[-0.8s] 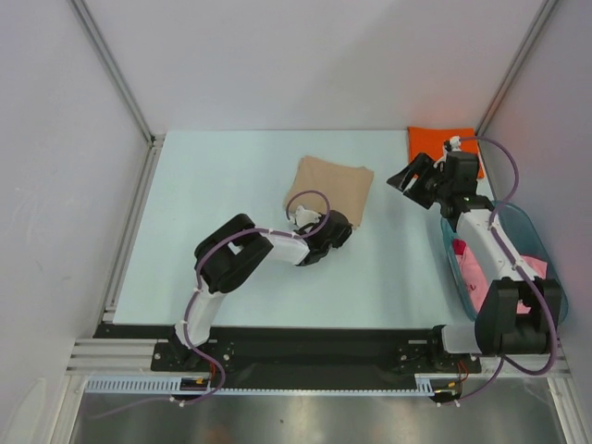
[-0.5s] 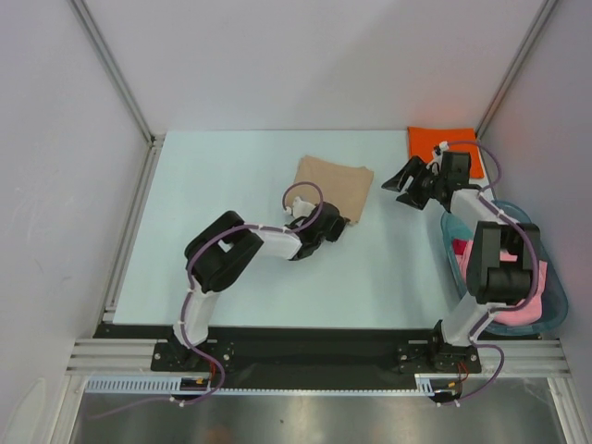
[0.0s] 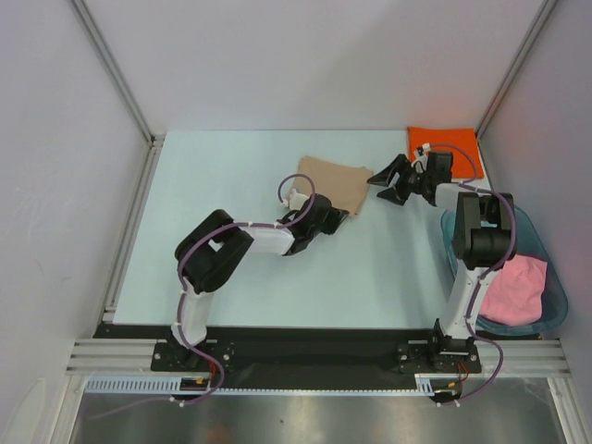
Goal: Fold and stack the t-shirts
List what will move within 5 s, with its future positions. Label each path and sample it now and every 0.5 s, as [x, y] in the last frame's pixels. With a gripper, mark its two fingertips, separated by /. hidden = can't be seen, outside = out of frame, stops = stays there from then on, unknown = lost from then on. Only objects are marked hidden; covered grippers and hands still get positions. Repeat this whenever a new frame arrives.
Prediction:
folded tan t-shirt: [330, 186] [330, 186] [330, 186] [330, 186] [330, 186] [339, 187] [360, 191] [389, 189] [425, 173] [433, 161] [436, 152]
robot's left gripper: [346, 212]/[346, 212] [346, 210]/[346, 210] [345, 210]/[345, 210] [346, 210]/[346, 210] [347, 209]/[347, 209] [347, 210]/[347, 210] [335, 242]/[343, 235] [328, 241]/[336, 240] [306, 238]/[319, 242] [304, 244]/[317, 247] [304, 247]/[316, 249]
robot's right gripper: [368, 181]/[377, 194] [357, 186]/[366, 198] [359, 191]/[368, 204] [357, 186]/[365, 199] [361, 178]/[366, 189] [362, 186]/[362, 186] [373, 188]/[373, 188] [418, 167]/[418, 167] [446, 134]/[446, 134] [444, 126]/[444, 126] [442, 114]/[442, 114]

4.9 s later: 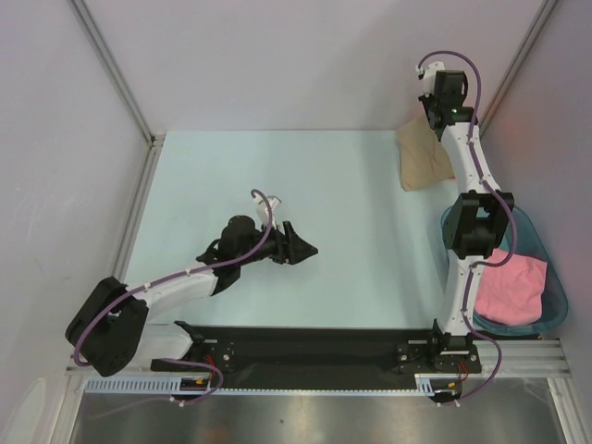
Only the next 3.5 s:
folded tan t-shirt: [436, 153] [437, 150] [439, 148] [440, 146] [441, 147] [443, 148] [445, 150] [448, 153]
robot's left gripper: [304, 246]/[316, 249] [305, 249]/[317, 251] [303, 247]/[316, 249] [304, 246]/[317, 248] [303, 247]/[316, 249] [304, 248]/[317, 249] [304, 249]/[317, 249] [286, 252]/[303, 254]
robot's right gripper: [443, 116]/[443, 116] [450, 113]/[450, 113] [453, 110]/[453, 110] [457, 107]/[457, 107] [461, 109]/[461, 109] [467, 115]/[467, 115] [464, 122]/[493, 118] [391, 121]/[423, 116]

